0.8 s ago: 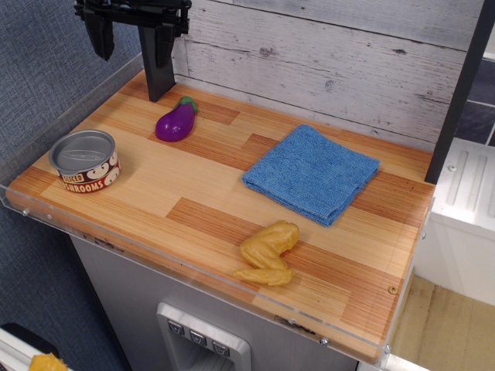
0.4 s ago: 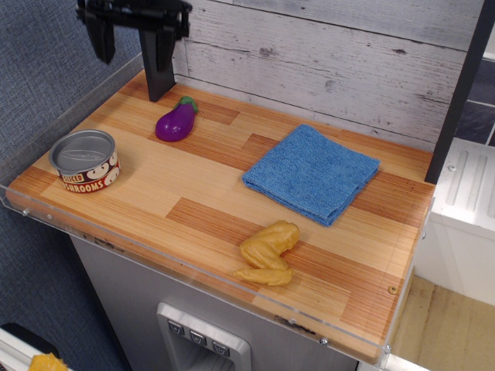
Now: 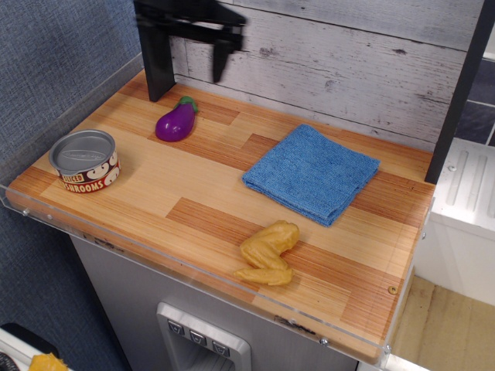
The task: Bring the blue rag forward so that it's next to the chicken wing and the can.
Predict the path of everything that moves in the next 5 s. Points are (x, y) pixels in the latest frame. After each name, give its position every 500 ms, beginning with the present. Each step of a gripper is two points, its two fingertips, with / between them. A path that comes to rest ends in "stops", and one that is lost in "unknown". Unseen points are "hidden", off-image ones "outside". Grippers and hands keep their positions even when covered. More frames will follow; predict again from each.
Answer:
blue rag: (312, 174) (312, 174) (312, 174) (305, 172) (294, 168) (279, 162) (244, 169) (213, 190) (196, 204) (190, 209) (190, 209)
black robot gripper: (161, 68)/(217, 82) (221, 111)/(257, 121) (282, 154)/(298, 160) (299, 173)/(308, 177) (287, 176)/(296, 180) (271, 175)/(280, 179) (236, 183)/(245, 187) (206, 203)/(214, 207) (188, 217)/(196, 221) (174, 200)/(193, 205) (160, 164)/(196, 173)

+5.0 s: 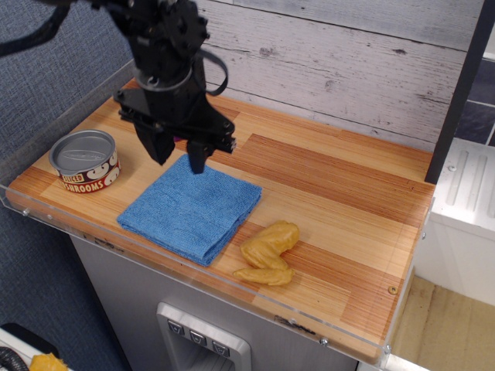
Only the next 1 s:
black robot gripper: (160, 164)/(196, 173) (192, 123)/(236, 136) (223, 82)/(276, 98)

